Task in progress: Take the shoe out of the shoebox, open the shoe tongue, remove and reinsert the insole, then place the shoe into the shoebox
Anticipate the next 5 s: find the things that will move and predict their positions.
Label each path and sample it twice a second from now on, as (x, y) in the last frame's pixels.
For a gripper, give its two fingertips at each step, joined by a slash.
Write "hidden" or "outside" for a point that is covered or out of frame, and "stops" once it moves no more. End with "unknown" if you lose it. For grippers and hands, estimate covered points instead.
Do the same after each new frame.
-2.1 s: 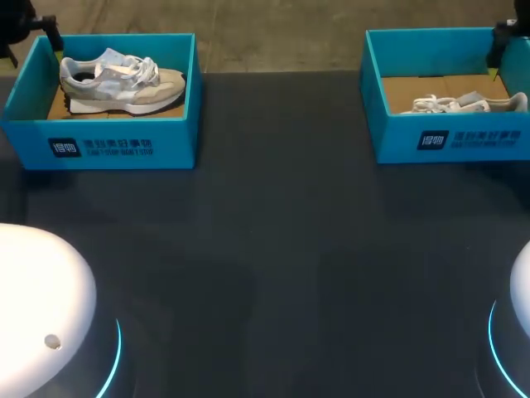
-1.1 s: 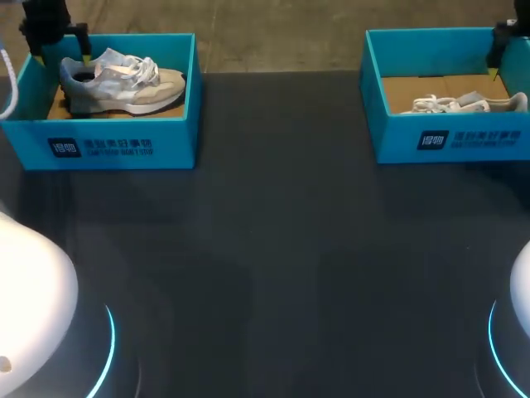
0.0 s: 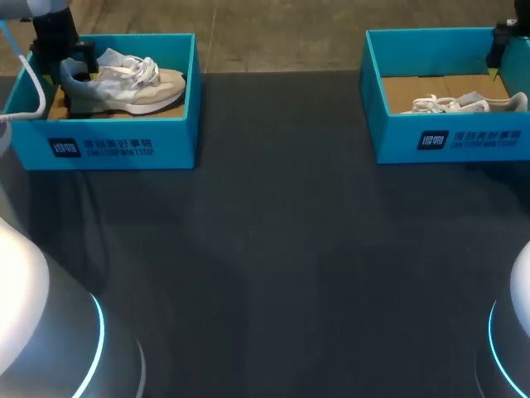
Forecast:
white and beige sneaker: (122, 85) (122, 85) (122, 85) (125, 82) (119, 72) (107, 50) (89, 24) (83, 17) (116, 53) (164, 106) (196, 152)
robot's left gripper: (91, 81)/(56, 83) (89, 82)/(55, 85) (87, 87)/(57, 89) (75, 89)/(67, 89) (68, 80)/(61, 81) (50, 60)/(43, 61) (25, 33)/(17, 34) (10, 26)/(1, 27) (42, 65)/(32, 65) (86, 117)/(76, 117) (113, 158)/(102, 157)

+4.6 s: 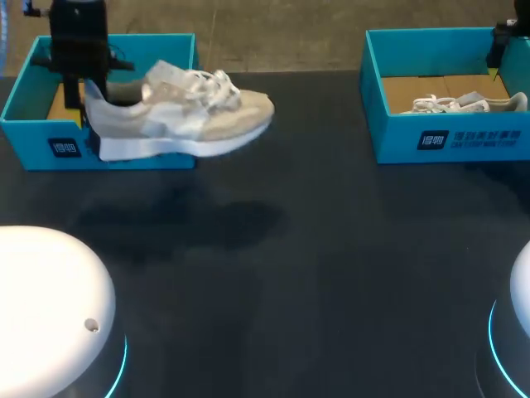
white and beige sneaker: (174, 118) (202, 160) (234, 196) (255, 235) (263, 249) (277, 257) (290, 265) (296, 265) stops
robot's left gripper: (94, 126)/(84, 126) (116, 164)/(105, 163) (145, 195)/(134, 195) (167, 225)/(157, 224) (178, 245)/(169, 244) (198, 253)/(189, 252) (214, 258)/(206, 258) (222, 259)/(213, 258) (242, 256)/(205, 254) (237, 232)/(189, 242) (217, 211)/(174, 239)

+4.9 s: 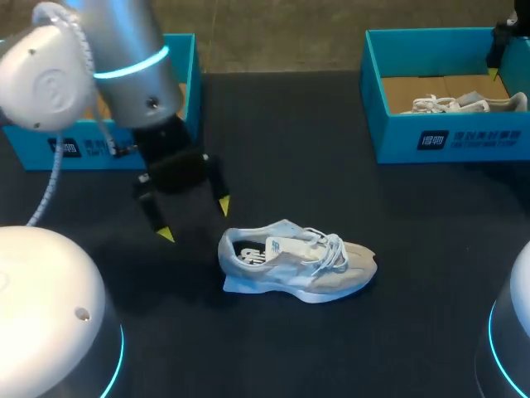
robot's left gripper: (220, 213)/(175, 238) (209, 210)/(172, 244) (198, 209)/(167, 245) (166, 223)/(145, 264) (160, 229)/(149, 273) (173, 237)/(163, 280) (166, 243)/(155, 284) (156, 255)/(148, 295) (165, 252)/(156, 292) (185, 244)/(178, 283) (206, 236)/(199, 274)

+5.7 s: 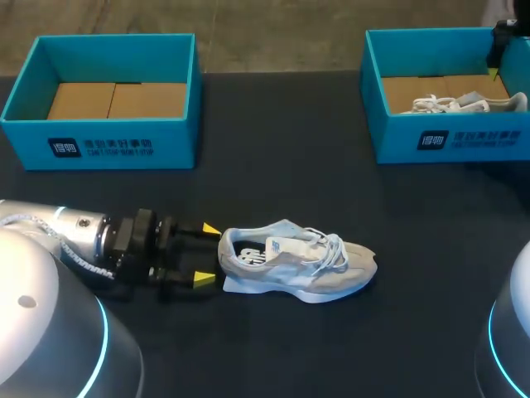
robot's left gripper: (220, 238)/(214, 275) (231, 242)/(227, 278) (238, 241)/(236, 278) (248, 241)/(245, 278) (254, 243)/(250, 280) (255, 245)/(251, 281) stops
robot's right gripper: (494, 80)/outside (494, 80)/outside (494, 80)/outside (494, 80)/outside (494, 80)/outside (494, 80)/outside (494, 80)/outside (493, 74)/outside (463, 95)/(513, 101) (461, 100)/(511, 107) (405, 142)/(454, 152)

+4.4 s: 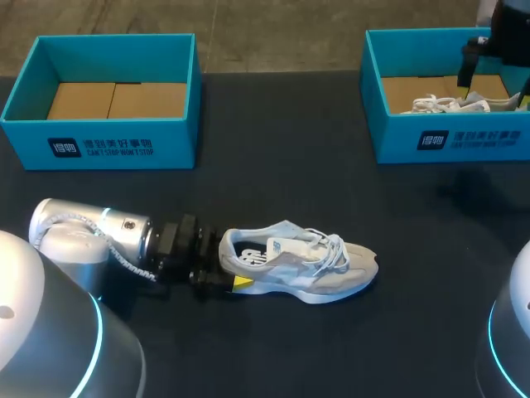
robot's right gripper: (466, 99)/(515, 105) (415, 132)/(464, 141) (381, 162)/(428, 174) (366, 169)/(413, 179) (308, 213)/(357, 221) (295, 219)/(343, 228) (275, 227)/(324, 232) (264, 231)/(312, 233) (256, 246)/(302, 245) (259, 253)/(304, 247) (267, 256)/(311, 248)

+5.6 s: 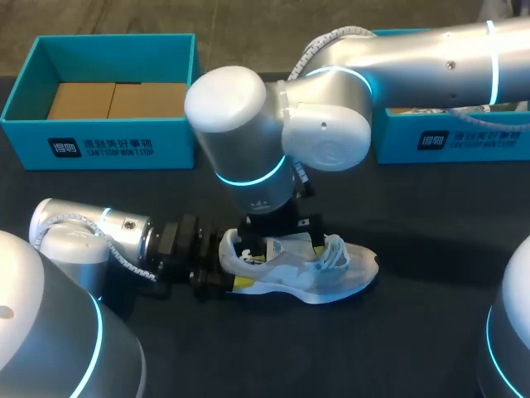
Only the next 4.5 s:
robot's right gripper: (269, 259)/(314, 252) (277, 254)/(312, 251) (286, 246)/(315, 249) (295, 248)/(318, 253) (297, 248)/(316, 253) (305, 249)/(320, 254) (312, 249)/(313, 250) (327, 244)/(328, 245) (350, 246)/(352, 246) (364, 253)/(365, 253)

